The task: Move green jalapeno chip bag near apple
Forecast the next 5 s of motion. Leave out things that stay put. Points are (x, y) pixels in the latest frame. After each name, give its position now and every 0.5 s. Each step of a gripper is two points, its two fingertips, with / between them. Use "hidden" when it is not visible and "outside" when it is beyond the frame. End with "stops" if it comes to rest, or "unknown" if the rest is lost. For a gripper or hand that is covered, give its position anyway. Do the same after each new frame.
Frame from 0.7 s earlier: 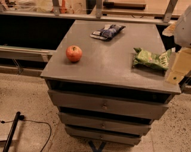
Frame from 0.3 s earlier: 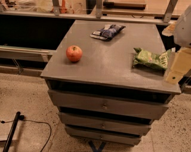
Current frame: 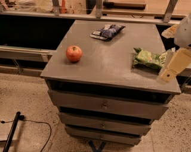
green jalapeno chip bag: (155, 60) (155, 60) (155, 60) (155, 60) (155, 60) (155, 60) (149, 55) (138, 49) (123, 44) (114, 45) (109, 46)
robot gripper: (161, 81)/(162, 34) (158, 78)/(170, 42) (156, 72)/(175, 45) (154, 68)/(175, 45) (151, 70)/(170, 46) (149, 66)/(157, 53) (145, 57)/(150, 49) (137, 47)/(141, 41) (123, 42)/(127, 36) (114, 43)/(118, 36) (109, 44)/(113, 37)

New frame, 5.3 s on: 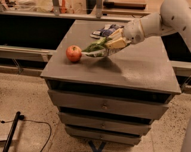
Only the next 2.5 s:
green jalapeno chip bag: (106, 47) (107, 57) stops
robot gripper: (106, 45)/(109, 37) (107, 55)/(104, 36) (112, 58)/(108, 31) (120, 58)/(119, 30) (136, 58)/(146, 32) (147, 57)/(164, 34)

